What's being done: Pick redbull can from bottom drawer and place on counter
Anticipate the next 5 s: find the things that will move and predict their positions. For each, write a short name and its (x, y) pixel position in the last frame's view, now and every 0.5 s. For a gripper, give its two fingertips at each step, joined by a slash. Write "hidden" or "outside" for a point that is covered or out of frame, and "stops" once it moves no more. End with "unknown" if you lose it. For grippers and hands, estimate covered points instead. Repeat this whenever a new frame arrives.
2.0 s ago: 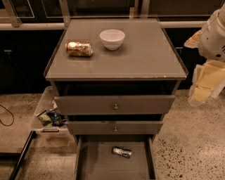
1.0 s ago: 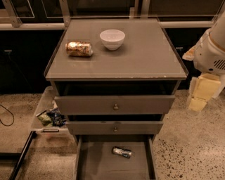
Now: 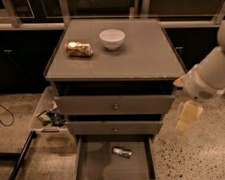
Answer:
robot gripper: (174, 83)/(179, 133) (162, 103)/(164, 149) (157, 111)/(158, 154) (155, 114)/(157, 155) (155, 115)/(156, 153) (154, 119)/(156, 156) (153, 126)/(153, 161) (151, 129)/(149, 163) (147, 135)/(144, 167) (144, 140)/(140, 170) (141, 140)/(137, 171)

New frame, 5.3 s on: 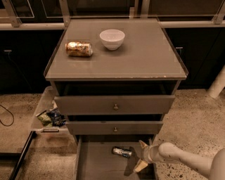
silver and blue Red Bull can: (122, 152) (122, 152) (122, 152) (122, 152) (122, 152) (122, 152) (122, 150) (124, 151) (128, 151) (136, 144) (139, 141)
robot gripper: (140, 141)/(135, 171) (135, 140)/(130, 169) (131, 139)/(126, 167) (129, 139)/(123, 166) (128, 139)/(121, 165) (124, 143)/(120, 160) (123, 146)/(121, 155) (124, 147)/(122, 155) (128, 147)/(125, 155) (136, 139)/(134, 149) (140, 136)/(138, 147)

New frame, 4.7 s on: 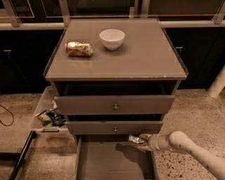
silver and blue Red Bull can: (139, 141) (140, 142) (141, 142) (145, 137) (150, 126) (150, 124) (150, 119) (151, 96) (154, 71) (154, 53) (152, 51)
robot gripper: (139, 136)/(137, 146) (140, 137)/(138, 147) (141, 136)/(139, 148) (145, 131)/(144, 143) (150, 120)/(149, 133) (150, 118)/(150, 131) (150, 112)/(150, 127) (151, 88)/(151, 105) (156, 61)/(156, 81) (159, 43)/(158, 64) (157, 43)/(155, 62)

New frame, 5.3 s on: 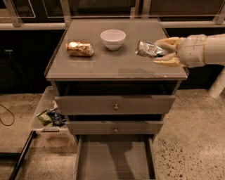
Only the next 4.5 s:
silver and blue Red Bull can: (151, 50) (146, 44) (143, 42) (142, 44) (143, 46) (144, 48) (144, 49) (143, 51) (142, 54) (140, 57)
robot gripper: (155, 42)/(154, 62) (150, 36)/(147, 54) (147, 35)/(143, 51) (146, 37)/(142, 51) (147, 40)/(142, 53) (147, 42)/(143, 54) (147, 43)/(143, 54) (147, 45)/(142, 57) (148, 42)/(143, 63) (150, 38)/(144, 67)

